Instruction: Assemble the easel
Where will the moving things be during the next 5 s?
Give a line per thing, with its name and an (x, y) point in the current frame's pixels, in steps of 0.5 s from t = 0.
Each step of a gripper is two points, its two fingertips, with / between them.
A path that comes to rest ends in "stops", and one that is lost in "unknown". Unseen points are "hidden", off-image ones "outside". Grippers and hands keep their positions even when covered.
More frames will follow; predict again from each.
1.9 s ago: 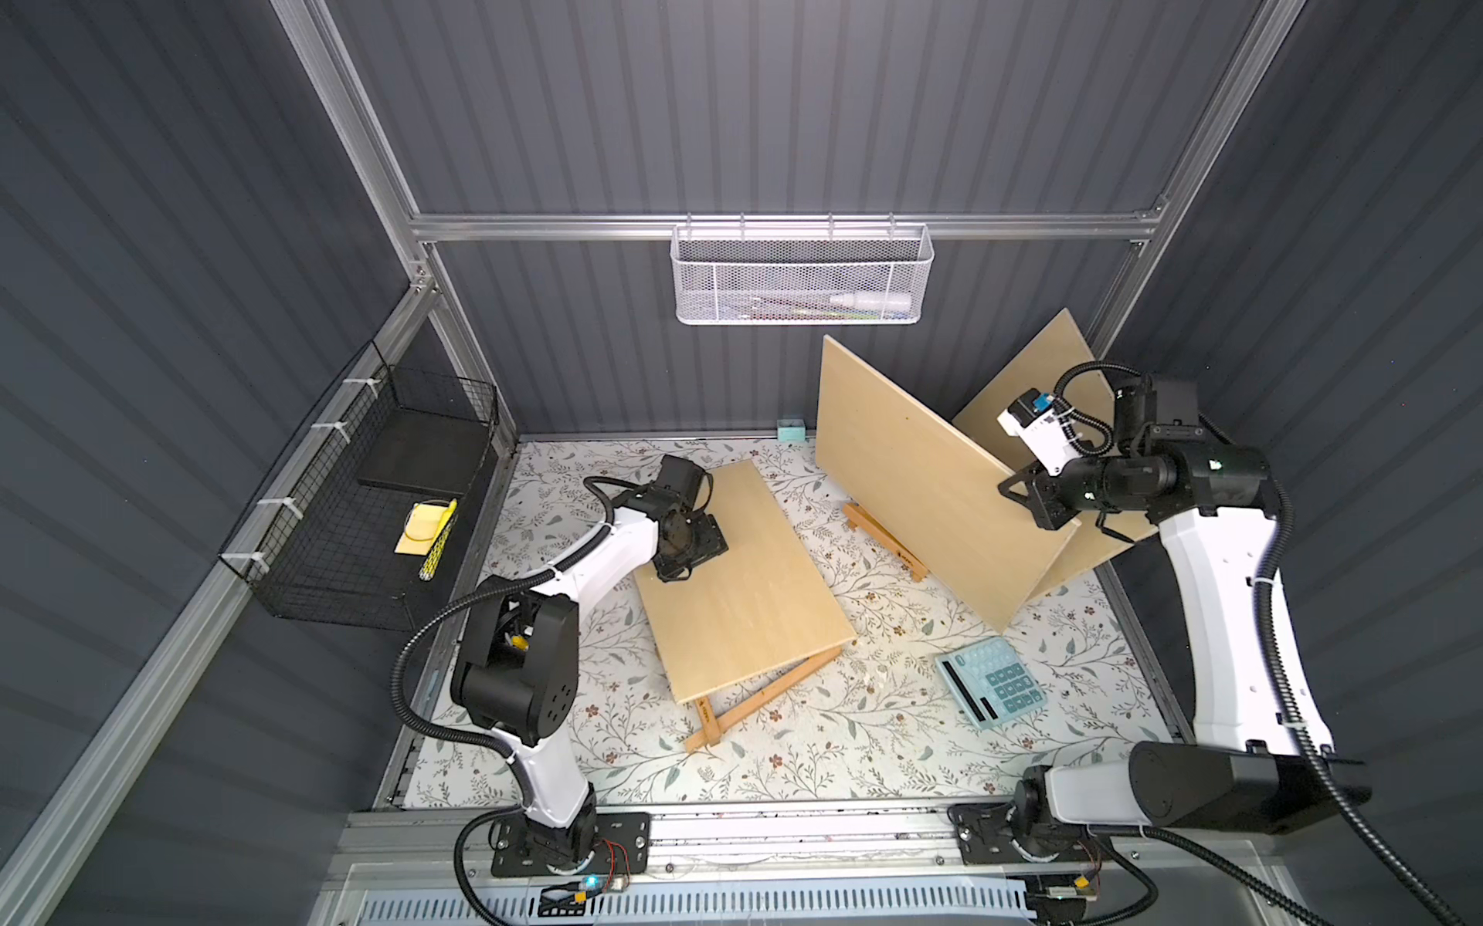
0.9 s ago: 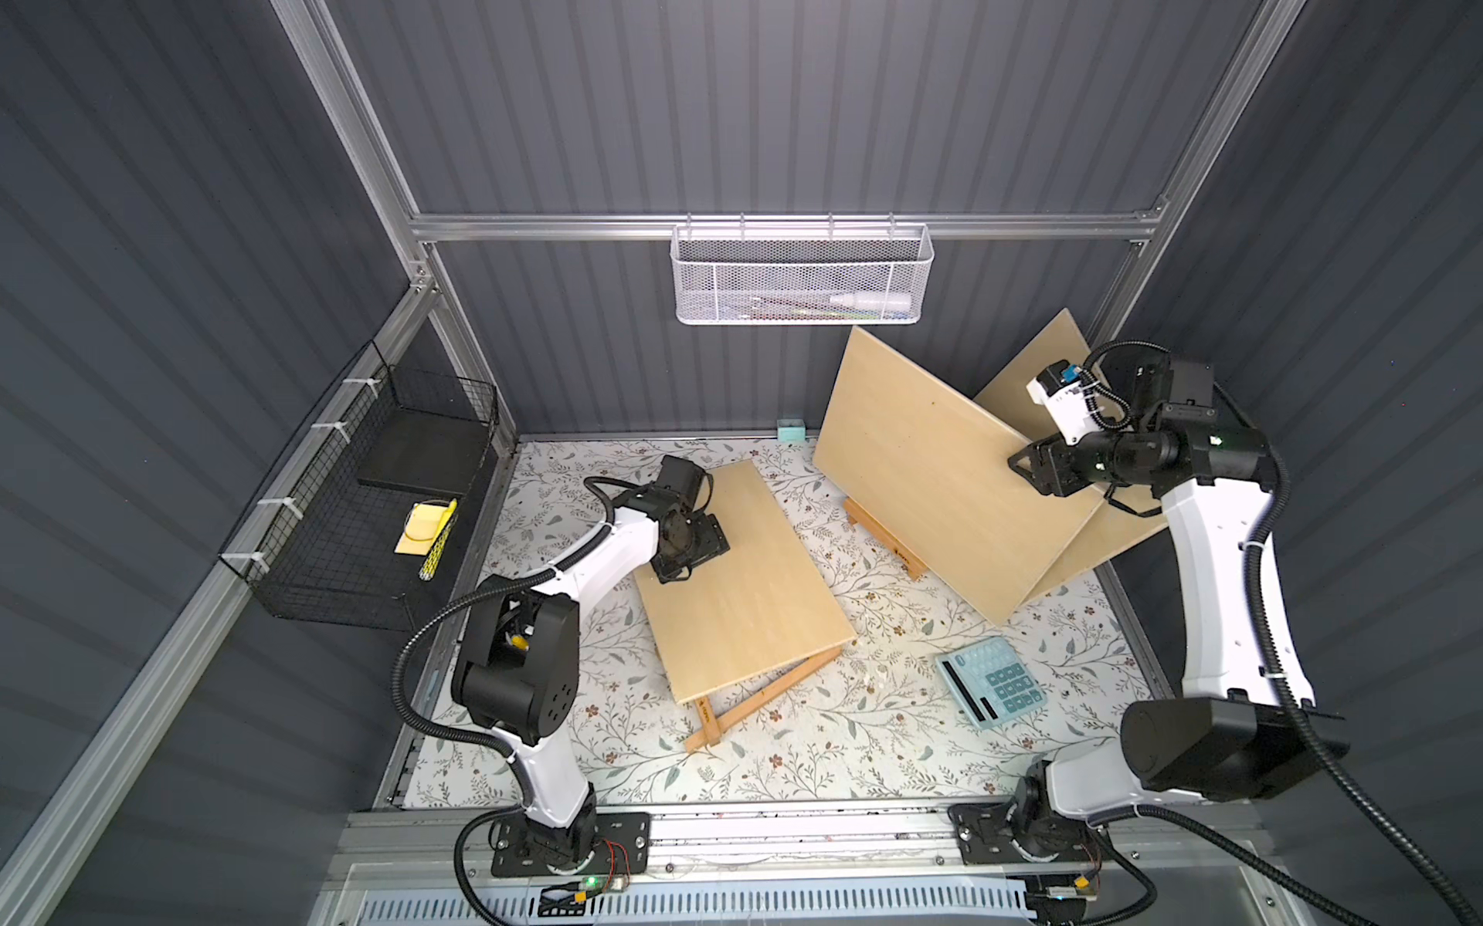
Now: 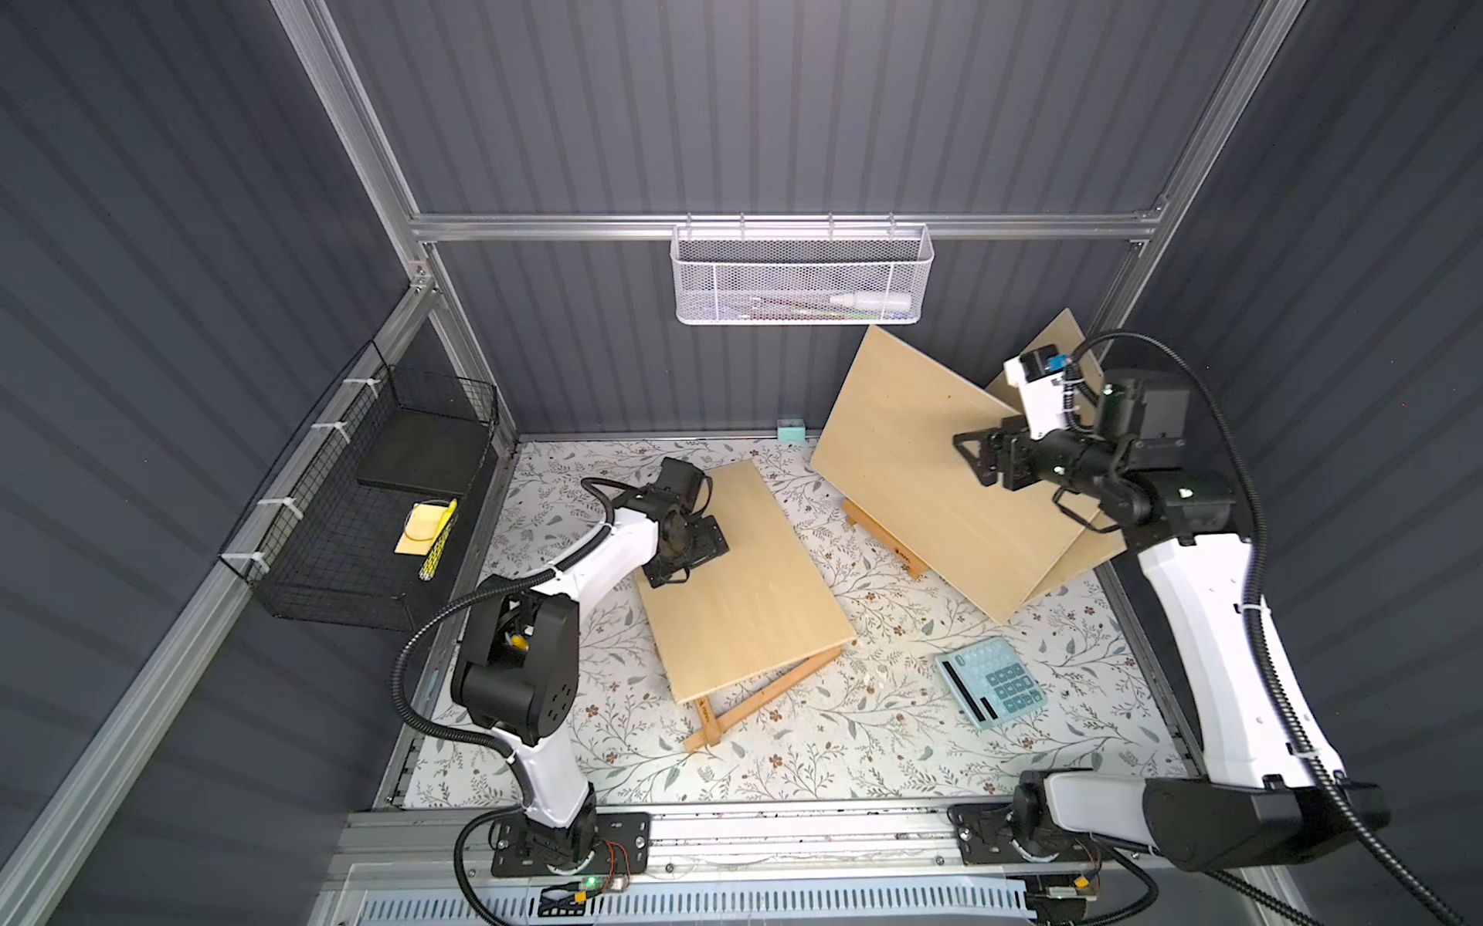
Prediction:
plywood board: (737, 579) (737, 579) (737, 578) (737, 576) (737, 567) (737, 546) (741, 530) (725, 507) (596, 417) (575, 475) (583, 480)
small wooden easel: (723, 678) (723, 678) (724, 676) (726, 672) (732, 662) (721, 681) (718, 683) (709, 685) (707, 681) (730, 667) (756, 647)
robot's left gripper: (670, 572)/(715, 549) (615, 596)/(664, 565) (645, 609)/(690, 580) (661, 607)/(695, 582) (677, 582)/(701, 560) (686, 546)/(699, 534) (701, 516)/(704, 513) (686, 494)/(689, 491) (588, 430)/(593, 428) (567, 477)/(573, 474) (576, 481)/(581, 479)
robot's right gripper: (960, 441)/(1004, 425) (812, 561)/(848, 560) (786, 582)/(819, 586) (767, 577)/(797, 579) (757, 574)/(788, 572) (753, 570)/(785, 565) (760, 573)/(793, 566) (801, 637)/(841, 609) (767, 659)/(808, 627) (791, 639)/(835, 610) (814, 591)/(863, 573)

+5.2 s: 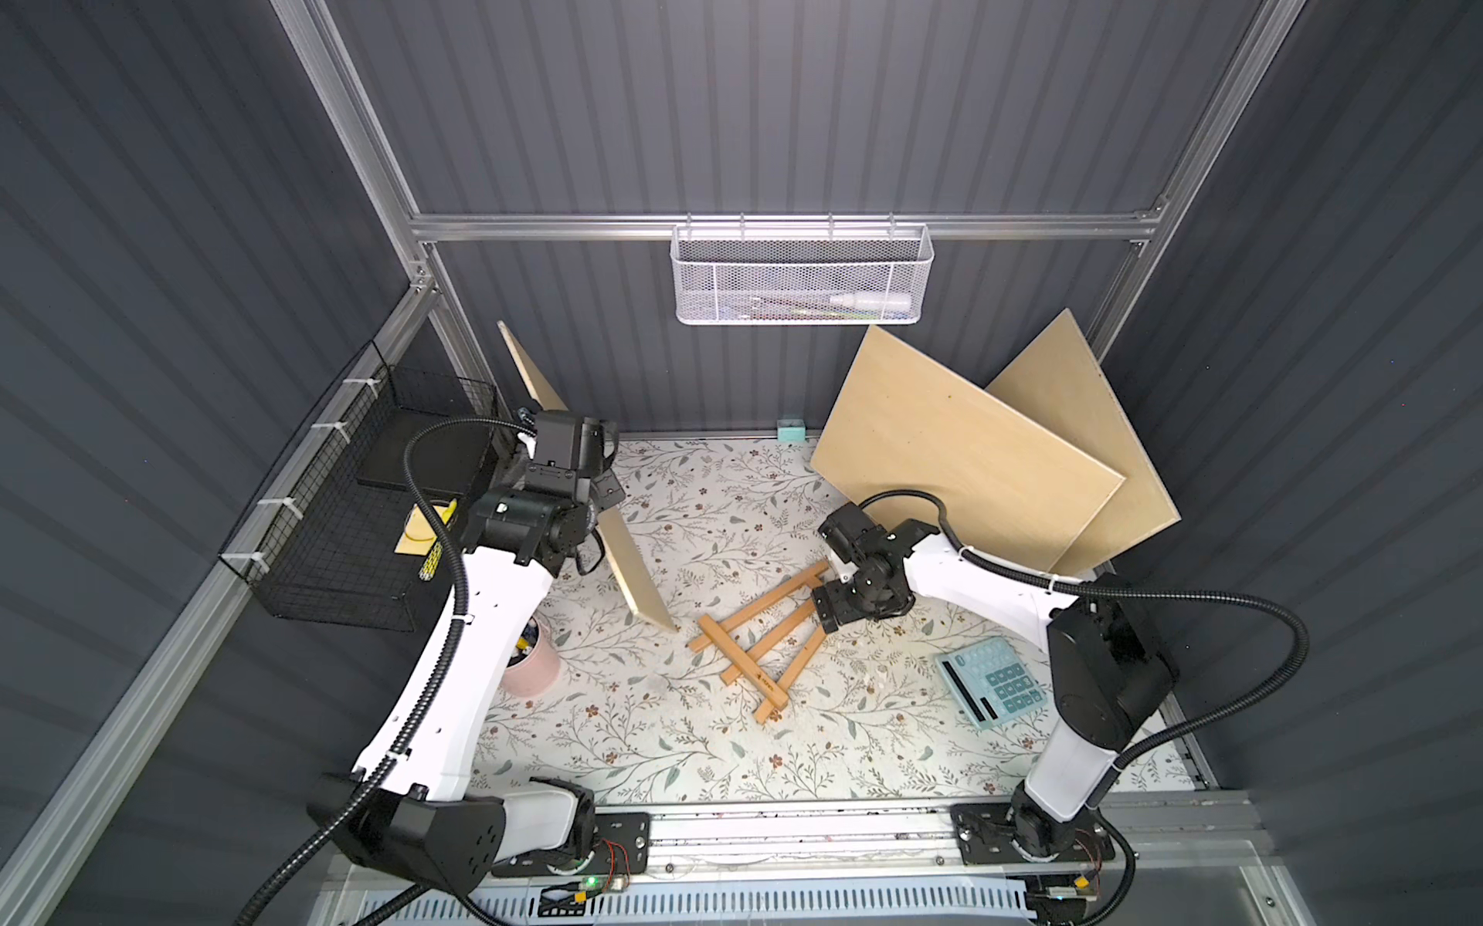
plywood board: (586, 482) (590, 484) (585, 482) (577, 480) (582, 482) (588, 485) (598, 490) (605, 492) (607, 491) stops
small wooden easel: (767, 639) (768, 641) (777, 641) (789, 626) (784, 549) (790, 533) (807, 513) (811, 508) (794, 534) stops
robot's right gripper: (820, 616)/(868, 601) (808, 635)/(844, 629) (810, 614)/(830, 613) (809, 596)/(817, 596) (832, 508)/(842, 509) (823, 491)/(833, 490) (838, 486)/(847, 487) (846, 467)/(856, 468) (832, 508)/(841, 510) (805, 543)/(840, 544) (864, 562)/(900, 569)

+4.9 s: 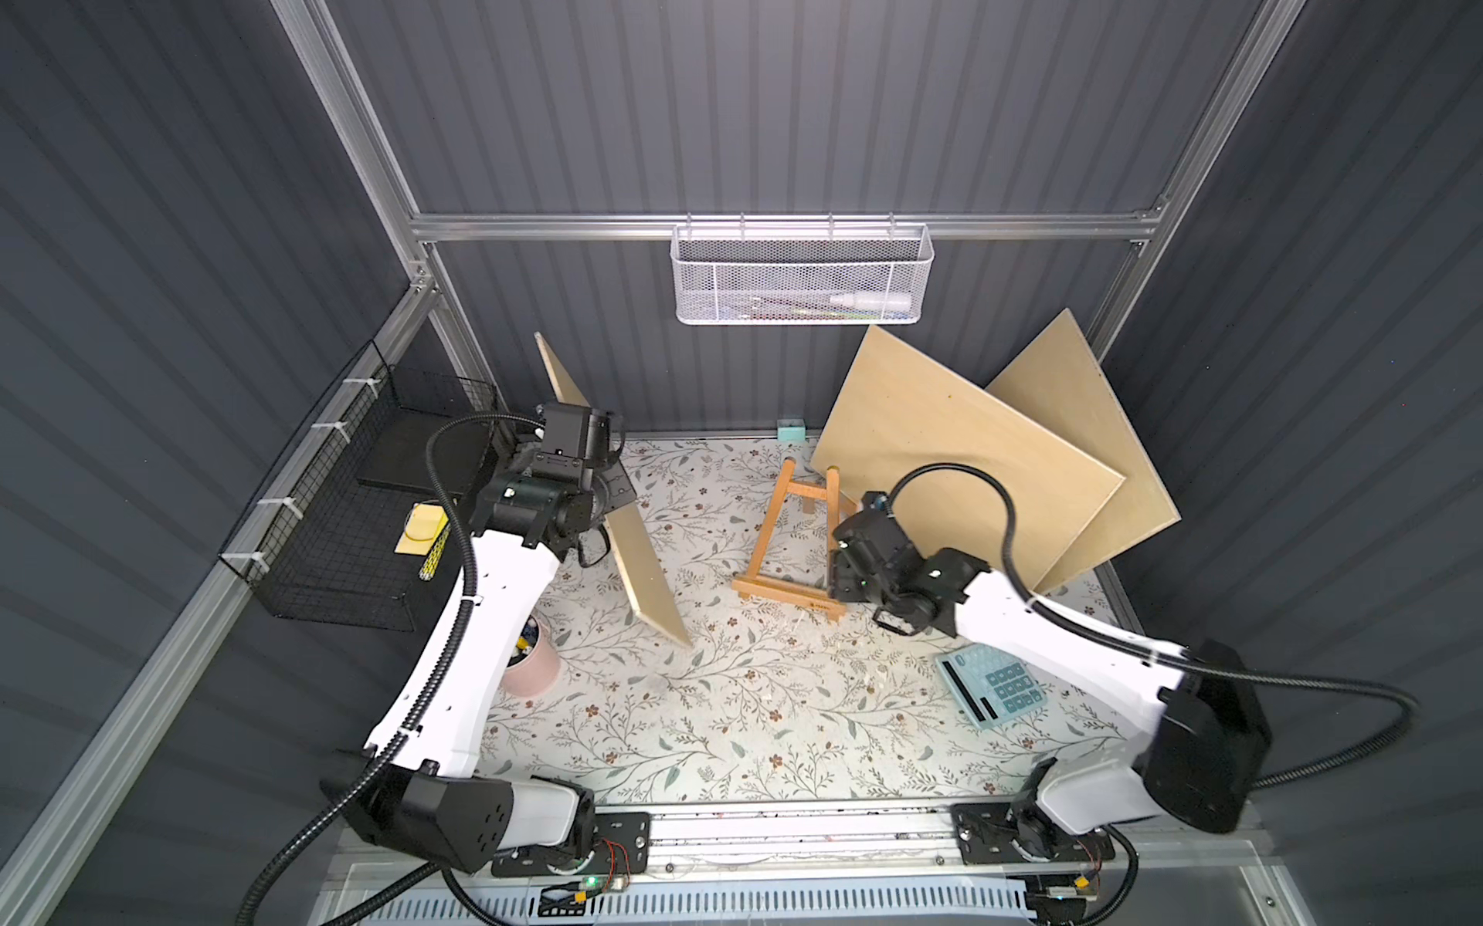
plywood board: (614, 493) (626, 475) (626, 489) (643, 505) (677, 522) (688, 523) (699, 519) (737, 514) (748, 512) (766, 507) (767, 507)
small wooden easel: (793, 544) (793, 544) (748, 531) (731, 524) stops
robot's left gripper: (596, 485)/(601, 482) (602, 458)/(608, 455) (590, 466)/(595, 463) (631, 453)/(636, 450) (652, 482)/(657, 479) (665, 488)/(670, 486) (676, 482)/(710, 466) (716, 466)/(755, 448) (710, 463)/(766, 438) (672, 433)/(737, 411) (537, 489)/(602, 469)
robot's right gripper: (833, 564)/(873, 566) (853, 606)/(883, 612) (769, 613)/(793, 609) (786, 564)/(810, 562) (811, 554)/(838, 556) (810, 551)/(836, 554) (810, 549)/(836, 552) (821, 542)/(848, 545) (859, 523)/(891, 527) (909, 519)/(948, 525) (911, 562)/(969, 553)

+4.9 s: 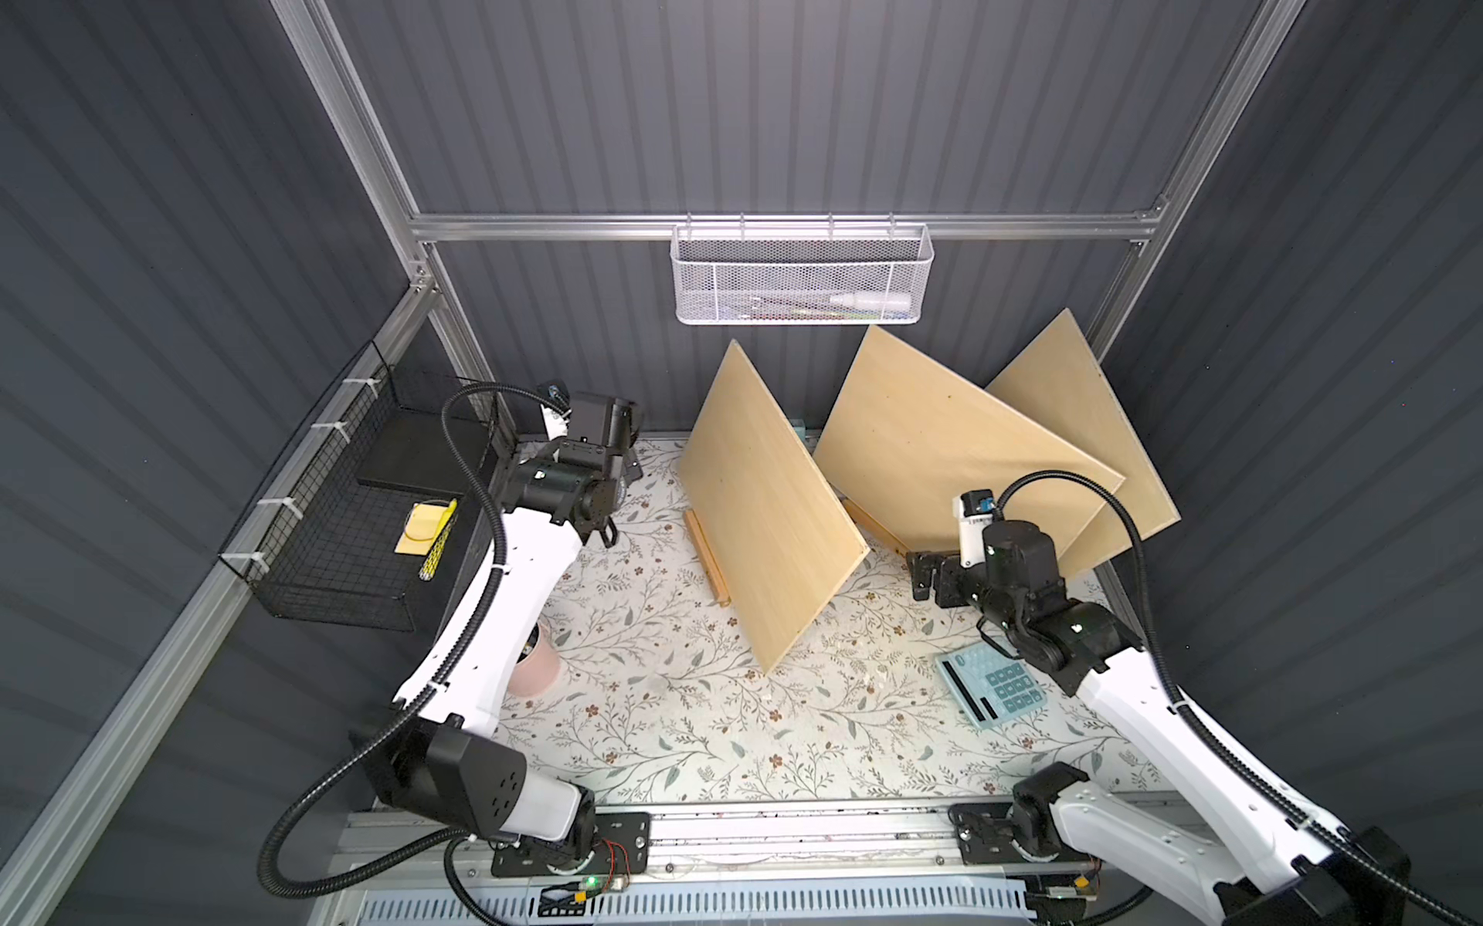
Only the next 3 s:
robot's left gripper: (544, 475)/(610, 453) (521, 549)/(578, 534) (546, 555)/(599, 543) (550, 556)/(603, 546) (549, 572)/(602, 561) stops
robot's right gripper: (912, 553)/(970, 547) (934, 584)/(993, 579) (936, 546)/(991, 547) (922, 548)/(973, 538) (921, 563)/(970, 551) (938, 559)/(992, 556) (946, 547)/(1001, 547)

